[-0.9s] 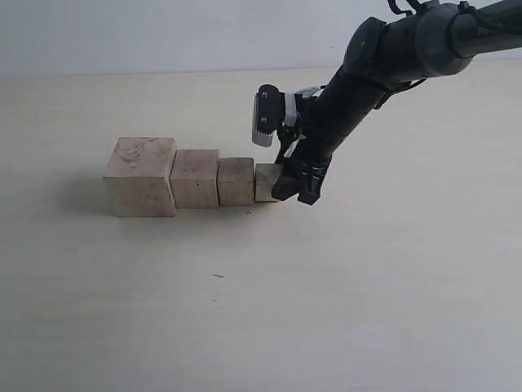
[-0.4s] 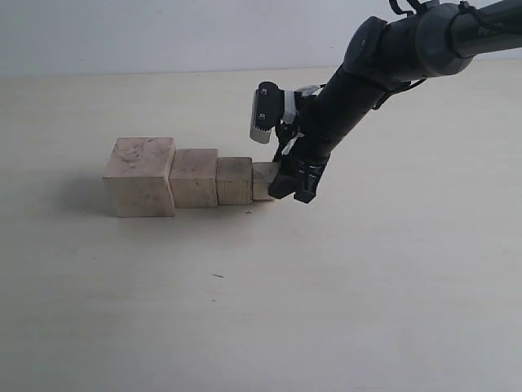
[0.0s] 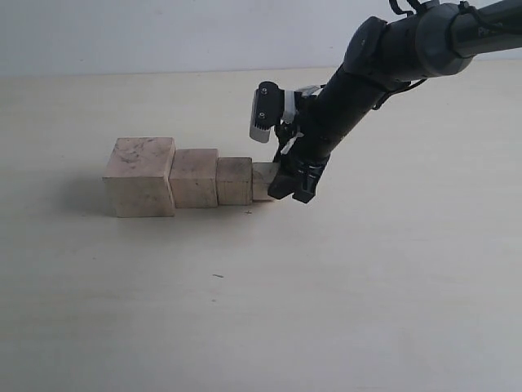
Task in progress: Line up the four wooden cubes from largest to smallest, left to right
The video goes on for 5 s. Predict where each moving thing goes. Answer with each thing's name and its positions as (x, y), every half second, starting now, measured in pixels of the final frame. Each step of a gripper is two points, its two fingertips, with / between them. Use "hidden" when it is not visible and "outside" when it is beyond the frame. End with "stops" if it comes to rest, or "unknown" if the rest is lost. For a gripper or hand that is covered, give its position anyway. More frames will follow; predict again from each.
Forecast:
robot's right gripper: (272, 196)/(275, 172) (269, 203)/(276, 167) (291, 170)/(305, 146) (300, 192)/(305, 185) (288, 188)/(293, 182) (284, 186)/(290, 180) (313, 137)/(314, 137) (330, 135)/(331, 135) (359, 50)/(359, 50) outside outside

